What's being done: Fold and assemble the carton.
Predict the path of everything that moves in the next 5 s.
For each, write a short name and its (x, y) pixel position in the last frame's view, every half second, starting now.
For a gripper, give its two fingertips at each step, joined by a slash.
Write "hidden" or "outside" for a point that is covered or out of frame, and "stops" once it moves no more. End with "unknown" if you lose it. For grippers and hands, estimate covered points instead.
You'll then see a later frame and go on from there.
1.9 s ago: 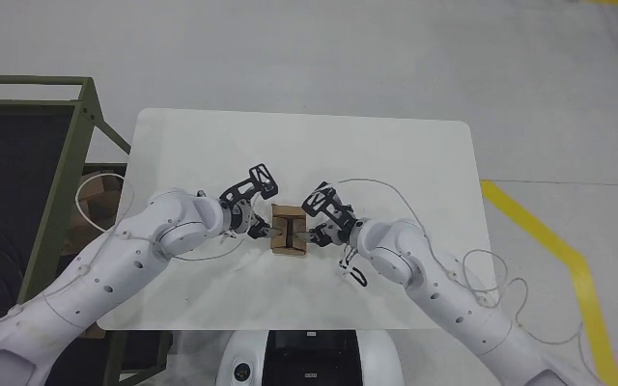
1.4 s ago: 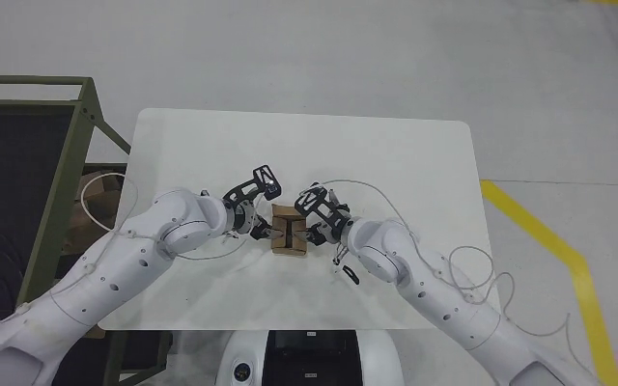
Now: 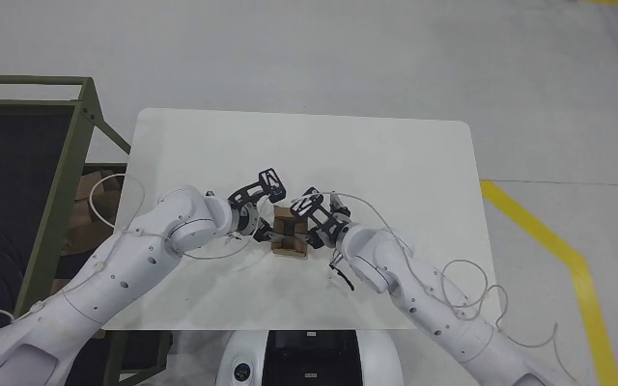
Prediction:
left gripper: (286, 237)/(284, 239) (285, 237)/(283, 239) (284, 235)/(282, 237) (283, 232)/(281, 234) (283, 225)/(281, 227) (283, 212)/(281, 214) (283, 200)/(281, 202) (284, 195)/(282, 198) (286, 201)/(284, 204) (288, 208)/(286, 211) (290, 210)/(288, 213)
right gripper: (294, 235)/(333, 191) (294, 238)/(334, 196) (293, 237)/(332, 199) (296, 231)/(329, 195) (300, 228)/(331, 192) (299, 236)/(333, 196) (299, 244)/(335, 199) (300, 245)/(338, 199) (303, 234)/(344, 192) (310, 225)/(353, 185) (316, 235)/(356, 193)

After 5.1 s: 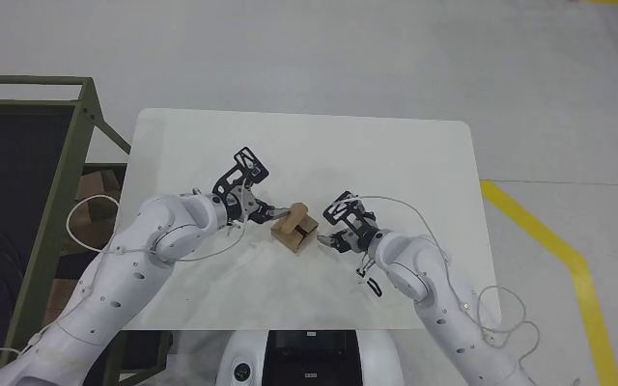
left gripper: (291, 210)/(289, 213) (292, 219)/(289, 221) (293, 223)/(291, 225) (294, 225)/(291, 227) (291, 226)/(289, 229) (291, 227)/(288, 230) (290, 228)/(284, 226) (286, 230)/(277, 221) (282, 233)/(270, 215) (282, 229)/(270, 215) (283, 222)/(276, 219)
right gripper: (317, 237)/(356, 195) (310, 233)/(349, 191) (310, 232)/(352, 191) (313, 232)/(357, 191) (307, 230)/(350, 189) (304, 231)/(346, 189) (303, 232)/(344, 189) (302, 231)/(343, 188) (301, 230)/(342, 187) stops

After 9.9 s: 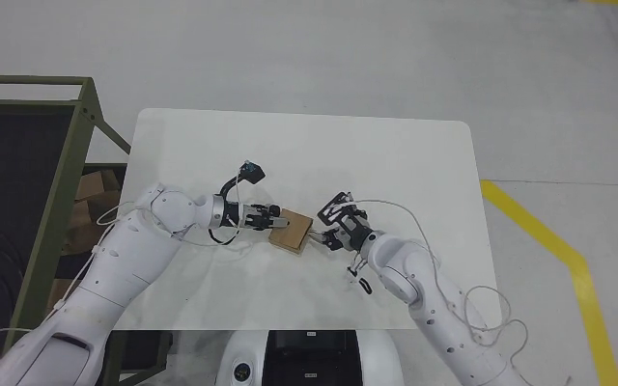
right gripper: (308, 234)/(350, 192) (303, 228)/(346, 186) (301, 233)/(341, 190) (300, 234)/(341, 191) (306, 251)/(337, 199) (308, 256)/(338, 202) (296, 257)/(328, 208) (291, 254)/(320, 208) (287, 249)/(313, 206) (285, 245)/(308, 208) (285, 243)/(306, 210)

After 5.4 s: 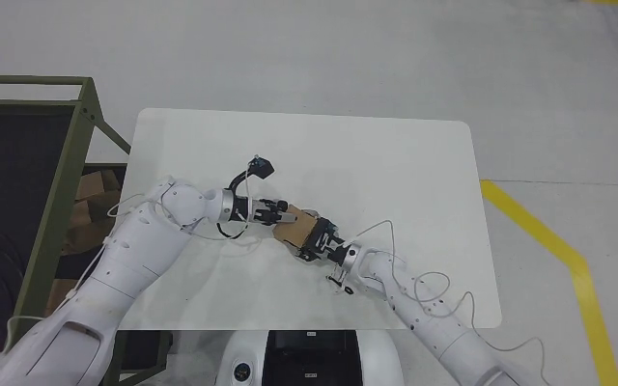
brown cardboard carton: (295, 228) (296, 226) (306, 212) (321, 192) (333, 197) (339, 205) (342, 200) (355, 172) (392, 117) (425, 68) (442, 45)
left gripper: (296, 218)/(292, 218) (291, 210)/(287, 210) (278, 202)/(274, 204) (269, 204)/(265, 205) (270, 207)/(267, 208) (274, 209)/(269, 209) (275, 211)/(267, 207) (274, 215)/(254, 195) (266, 211)/(244, 183) (259, 207)/(237, 173) (259, 207)/(237, 173)
right gripper: (284, 242)/(305, 210) (285, 241)/(307, 209) (293, 227)/(317, 195) (306, 209)/(334, 171) (317, 214)/(347, 173) (322, 223)/(353, 180) (325, 220)/(358, 175) (331, 195)/(382, 143) (355, 150)/(450, 84) (376, 108)/(511, 31) (380, 81)/(546, 5)

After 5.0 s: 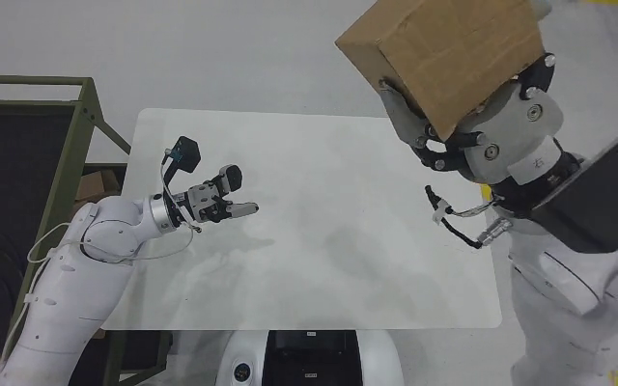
brown cardboard carton: (442, 45) (400, 54) (403, 59) (477, 69) (497, 100) (434, 134) (371, 168) (340, 190) (326, 202) stops
right gripper: (380, 81)/(546, 5) (365, 94)/(477, 9) (362, 95)/(481, 25) (412, 107)/(558, 65) (450, 148)/(546, 105) (397, 167)/(476, 127) (345, 186)/(405, 149) (319, 204)/(364, 174) (309, 214)/(345, 189) (311, 214)/(347, 192) (309, 213)/(346, 198)

